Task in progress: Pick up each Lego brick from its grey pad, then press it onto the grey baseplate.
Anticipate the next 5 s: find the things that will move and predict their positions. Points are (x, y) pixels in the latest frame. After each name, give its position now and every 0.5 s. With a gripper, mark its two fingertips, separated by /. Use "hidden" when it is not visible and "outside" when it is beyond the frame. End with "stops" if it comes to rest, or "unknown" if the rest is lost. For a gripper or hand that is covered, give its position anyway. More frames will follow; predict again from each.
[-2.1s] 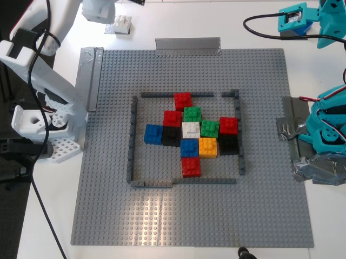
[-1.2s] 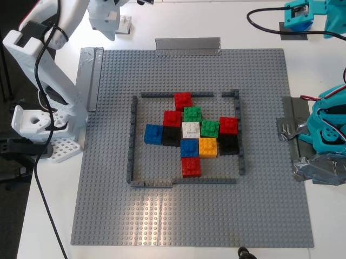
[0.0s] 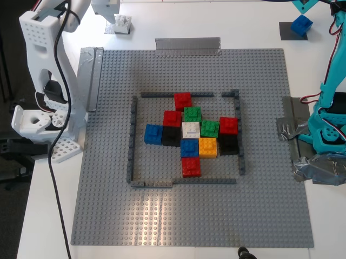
white Lego brick: (122, 25) (122, 25) (122, 25) (122, 25) (123, 25) (122, 25) (123, 26) (127, 28) (130, 30) hidden hidden
robot's left gripper: (323, 2)/(322, 1) (317, 12)/(309, 6) (317, 21)/(309, 16) (316, 29)/(308, 23) (310, 29)/(301, 22) (304, 25)/(294, 18) (301, 26)/(292, 19) (303, 26)/(294, 19) (306, 27)/(298, 21) (306, 21)/(300, 16) (306, 21)/(303, 19)
robot's right gripper: (115, 24)/(117, 14) (122, 24)/(125, 12) (122, 25)/(125, 14) (122, 23)/(125, 13) (121, 24)/(123, 17) (120, 22)/(121, 18) (119, 15)/(121, 10) (112, 7)/(113, 2) (126, 27)/(130, 23) (131, 64)/(137, 62) (138, 88)/(144, 87)

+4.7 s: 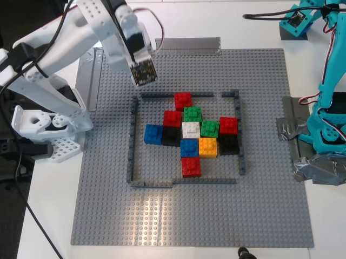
blue Lego brick: (302, 26) (303, 29) (288, 13) (270, 51) (252, 95) (242, 145) (247, 172) (215, 170) (221, 161) (225, 157) (227, 161)
robot's left gripper: (306, 21)/(302, 18) (308, 25)/(304, 22) (291, 12)/(287, 10) (275, 51)/(270, 50) (252, 85)/(247, 85) (249, 143)/(244, 144) (250, 165)/(245, 166) (221, 166)/(215, 165) (218, 158)/(212, 157) (230, 151)/(224, 151) (234, 159)/(228, 159)
robot's right gripper: (135, 75)/(140, 73) (141, 93)/(147, 92) (143, 107)/(149, 107) (147, 118)/(153, 118) (151, 120)/(156, 119) (144, 121)/(155, 121) (143, 99)/(152, 97) (126, 61)/(126, 61) (109, 51)/(109, 50) (106, 41)/(106, 41) (103, 44)/(103, 43)

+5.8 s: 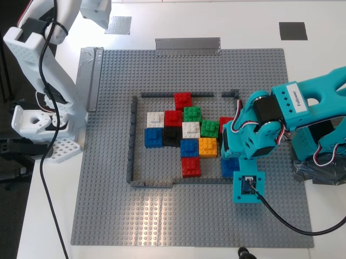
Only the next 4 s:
robot's left gripper: (233, 162)/(228, 162) (232, 163)/(227, 163) (232, 162)/(227, 162) (234, 161)/(229, 160) (234, 160)/(229, 160) (235, 159)/(224, 159) (222, 77)/(219, 74) (310, 1)/(310, 1) (314, 24)/(314, 24)
robot's right gripper: (107, 28)/(107, 28) (107, 30)/(107, 30) (107, 30)/(107, 30) (104, 29)/(104, 28) (103, 29)/(103, 29) (109, 22)/(109, 22) (115, 19)/(115, 19) (114, 14)/(115, 14) (111, 14)/(111, 14)

